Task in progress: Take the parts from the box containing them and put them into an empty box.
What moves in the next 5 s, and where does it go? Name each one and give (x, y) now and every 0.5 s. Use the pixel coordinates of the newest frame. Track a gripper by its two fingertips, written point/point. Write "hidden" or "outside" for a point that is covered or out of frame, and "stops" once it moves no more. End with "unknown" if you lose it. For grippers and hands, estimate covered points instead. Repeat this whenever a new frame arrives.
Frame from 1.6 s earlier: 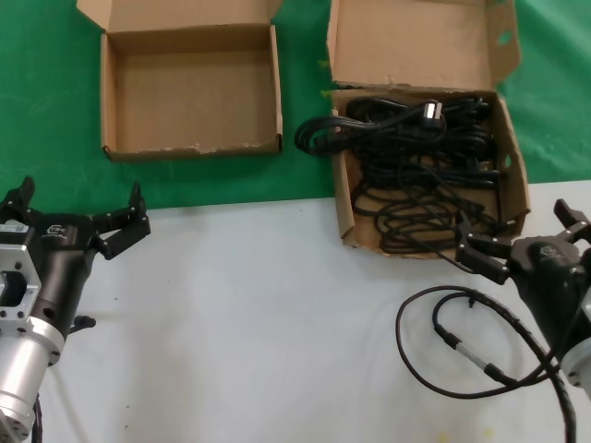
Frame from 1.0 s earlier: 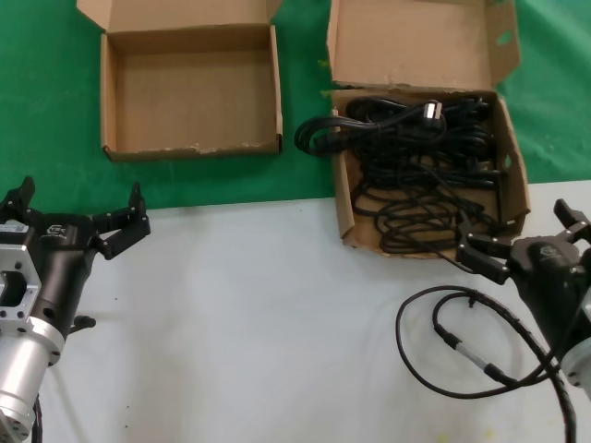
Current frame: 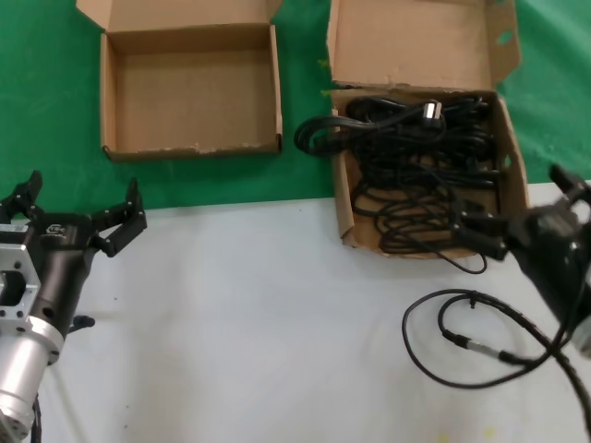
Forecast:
bundled black power cable: (371, 130) (371, 130) (371, 130) (371, 130) (371, 130) (371, 123) (351, 76) (274, 17) (224, 7) (248, 20) (259, 37)
robot's left gripper: (39, 174)/(133, 179) (51, 170)/(125, 174) (73, 166)/(106, 167) (85, 165)/(96, 165) stops
robot's right gripper: (455, 189)/(553, 162) (390, 183)/(445, 87) (384, 184)/(384, 84) (361, 179)/(346, 93) (364, 164)/(355, 97) (362, 139)/(360, 108) (369, 86)/(369, 69) (258, 6)/outside (203, 13)/outside (232, 12)/outside outside

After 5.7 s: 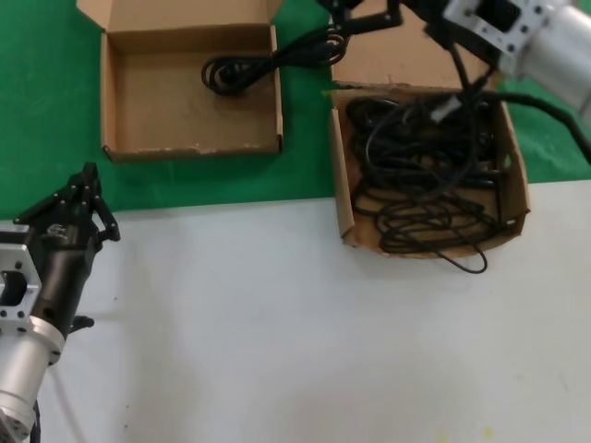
robot's left gripper: (87, 165)/(94, 165) (87, 165)/(94, 165) (85, 165)/(96, 165) (71, 167)/(106, 169) (47, 174)/(123, 177) (33, 181)/(129, 184) (27, 184)/(131, 187) stops
robot's right gripper: outside (359, 19)/outside (363, 24)/outside (377, 55)/outside (396, 93)/(494, 22) (416, 131)/(515, 81) (438, 171)/(536, 140) (459, 207)/(555, 192) stops

